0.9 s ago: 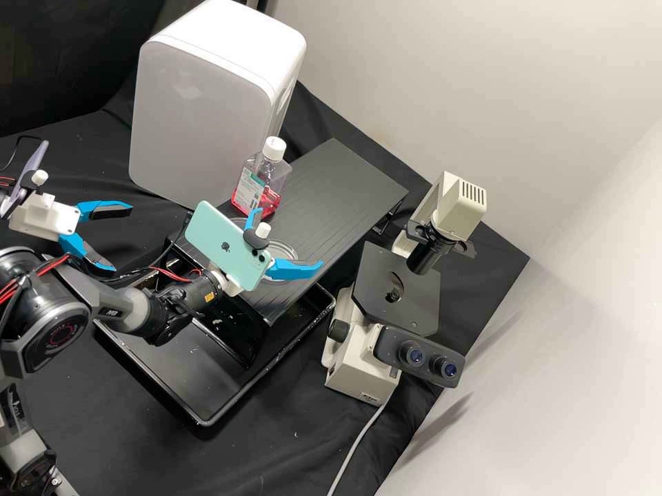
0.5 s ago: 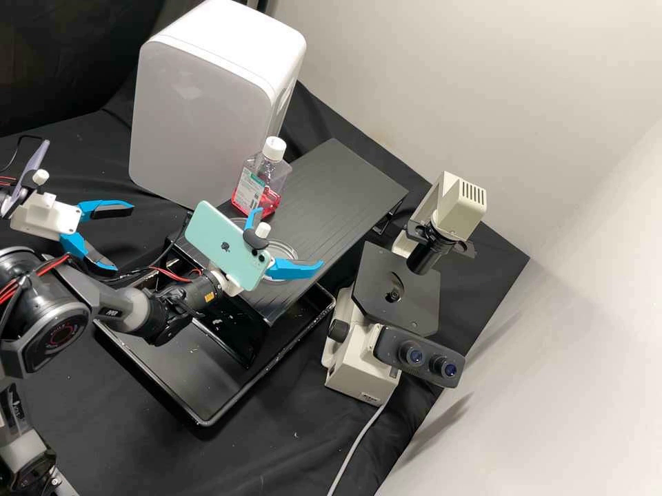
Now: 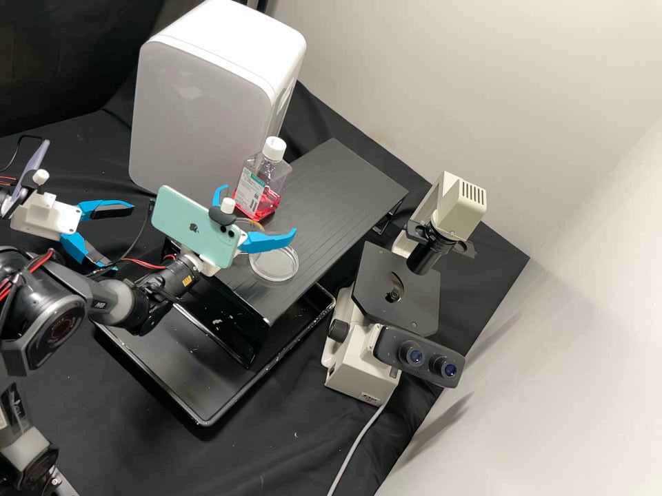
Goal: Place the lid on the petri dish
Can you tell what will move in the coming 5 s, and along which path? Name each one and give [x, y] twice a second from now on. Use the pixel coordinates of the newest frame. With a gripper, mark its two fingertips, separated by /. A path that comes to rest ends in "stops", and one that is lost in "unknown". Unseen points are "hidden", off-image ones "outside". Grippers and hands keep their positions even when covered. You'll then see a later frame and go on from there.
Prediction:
robot's right gripper: [292, 236]/[224, 191] [285, 243]/[220, 205] [287, 243]/[222, 205] [281, 251]/[215, 212] [282, 252]/[216, 212] [279, 251]/[214, 211] [273, 243]/[225, 214] [273, 243]/[225, 214] [275, 246]/[227, 216] [285, 242]/[238, 206] [308, 270]/[266, 229]

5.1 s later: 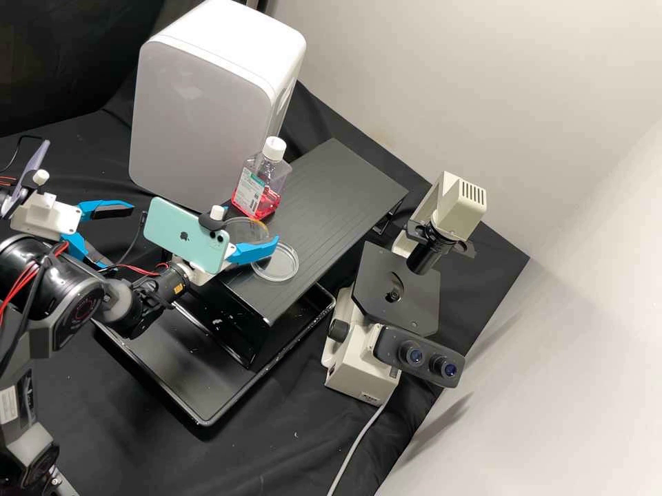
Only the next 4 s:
clear petri dish lid: [246, 234] [247, 232] [253, 234] [266, 243] [279, 253] [276, 251] [273, 250] stops
robot's right gripper: [273, 243]/[225, 214] [276, 246]/[227, 215] [288, 247]/[241, 210] [308, 270]/[266, 228] [300, 269]/[257, 228] [298, 267]/[256, 226] [295, 270]/[253, 229] [297, 281]/[240, 226] [295, 278]/[237, 225]

